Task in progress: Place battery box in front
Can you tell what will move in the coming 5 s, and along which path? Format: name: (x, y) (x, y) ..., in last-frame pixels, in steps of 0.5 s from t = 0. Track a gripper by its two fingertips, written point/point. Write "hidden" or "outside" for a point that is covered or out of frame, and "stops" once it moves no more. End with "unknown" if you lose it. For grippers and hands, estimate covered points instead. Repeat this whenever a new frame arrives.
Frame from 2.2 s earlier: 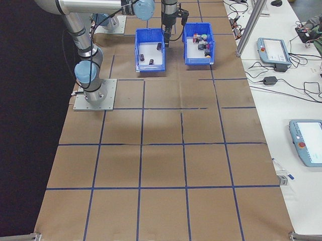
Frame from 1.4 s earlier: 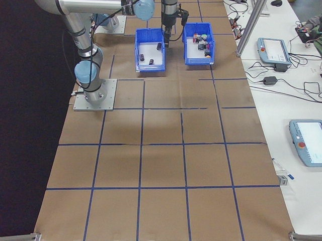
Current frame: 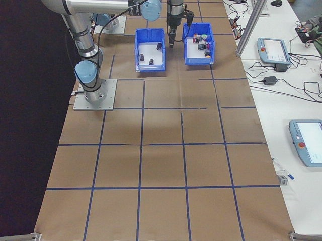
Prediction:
left gripper: outside outside outside outside outside outside (133, 26)/(147, 26) (132, 34)/(146, 34) (132, 38)/(145, 37) (132, 40)/(144, 40) (132, 43)/(143, 42)
right gripper: (171, 48)/(171, 42) (172, 48)/(172, 42) (172, 48)/(172, 42) (173, 48)/(173, 42) (184, 43)/(179, 38) (196, 38)/(186, 34) (202, 33)/(188, 30) (197, 28)/(182, 27) (193, 30)/(179, 30) (191, 34)/(177, 34) (188, 36)/(179, 36)

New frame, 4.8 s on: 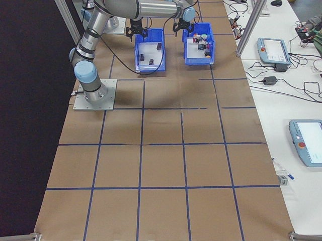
blue bin with black batteries: (150, 50) (150, 50) (149, 50) (148, 50) (148, 49) (159, 38) (170, 32) (180, 33) (193, 40) (202, 46) (201, 48)
blue bin with colored push buttons: (199, 44) (198, 44) (200, 46) (203, 51) (206, 57) (202, 75) (199, 87) (198, 90) (193, 92) (185, 93) (173, 90)
left gripper: (131, 42)/(144, 41) (132, 43)/(143, 43) (133, 44)/(141, 44) (133, 43)/(138, 43) (134, 41)/(136, 41) (146, 29)/(148, 29) (157, 22)/(159, 22) (168, 22)/(170, 22) (179, 30)/(182, 30) (186, 34)/(190, 34) (183, 33)/(192, 33)
right gripper: (189, 37)/(176, 37) (187, 35)/(181, 35) (189, 35)/(187, 35) (195, 38)/(192, 38) (199, 42)/(196, 42) (195, 58)/(192, 58) (192, 68)/(189, 68) (191, 70)/(188, 70) (186, 72)/(183, 72) (178, 73)/(175, 73) (165, 71)/(162, 71)

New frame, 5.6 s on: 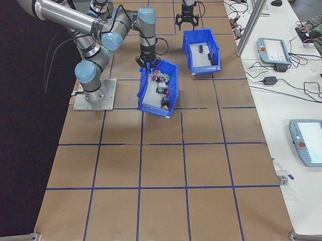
blue bin with colored push buttons: (158, 88) (157, 78) (156, 69) (156, 62) (156, 56) (156, 54) (156, 55) (155, 56) stops
right gripper: (149, 69)/(146, 69) (148, 60)/(145, 60) (147, 51)/(144, 51) (146, 44)/(143, 44) (146, 39)/(143, 39) (145, 39)/(143, 39) (144, 41)/(142, 41) (147, 42)/(140, 42) (151, 42)/(139, 42) (158, 41)/(147, 38) (166, 40)/(156, 35)

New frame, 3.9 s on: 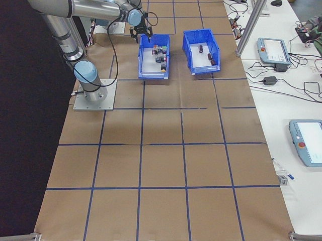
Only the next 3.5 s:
right gripper: (149, 43)/(137, 43) (157, 41)/(146, 39) (165, 40)/(154, 35) (169, 42)/(162, 35) (170, 44)/(167, 37) (173, 45)/(171, 38) (176, 45)/(175, 39) (178, 45)/(178, 40)

